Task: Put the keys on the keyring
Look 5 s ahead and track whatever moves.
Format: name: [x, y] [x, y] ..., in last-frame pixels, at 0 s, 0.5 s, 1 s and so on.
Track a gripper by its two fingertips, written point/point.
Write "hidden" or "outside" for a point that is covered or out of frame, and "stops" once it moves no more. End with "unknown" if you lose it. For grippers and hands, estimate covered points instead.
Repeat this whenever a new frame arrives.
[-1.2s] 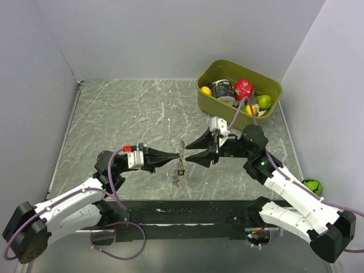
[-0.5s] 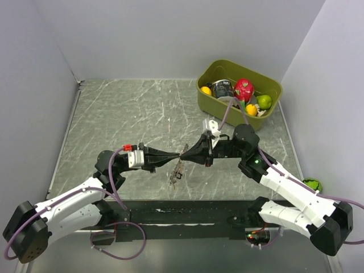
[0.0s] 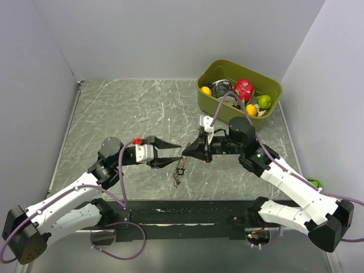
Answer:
robot's left gripper: [181, 147]/[182, 157] [182, 154]/[182, 163] [184, 157]/[184, 160] [184, 157]/[184, 157] [182, 155]/[182, 155] [182, 150]/[182, 150] [181, 151]/[181, 151] [182, 157]/[182, 157] stops
robot's right gripper: [182, 153]/[182, 153] [184, 156]/[184, 156] [184, 158]/[184, 158] [185, 154]/[187, 147] [187, 155]/[189, 145] [183, 156]/[183, 155] [185, 162]/[188, 145] [185, 160]/[187, 147] [184, 159]/[185, 151] [183, 159]/[183, 155] [183, 158]/[183, 158]

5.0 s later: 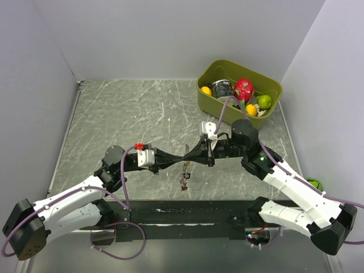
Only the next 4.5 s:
large metal keyring with tagged keys: [186, 167] [188, 162] [198, 158] [205, 155] [199, 161] [197, 158] stops
robot's left gripper: [183, 159]/[183, 159] [186, 154]/[186, 154] [197, 150]/[197, 150] [209, 145]/[209, 145] [192, 158]/[192, 158] [187, 153]/[188, 155] [178, 135]/[187, 152] [172, 132]/[181, 148] [146, 126]/[162, 131] [127, 130]/[144, 127]
robot's right gripper: [183, 158]/[183, 158] [184, 156]/[185, 151] [191, 156]/[199, 138] [195, 153]/[206, 134] [194, 157]/[205, 138] [193, 157]/[204, 139] [192, 156]/[203, 138] [191, 156]/[201, 138] [202, 146]/[218, 137] [234, 140]/[253, 143]

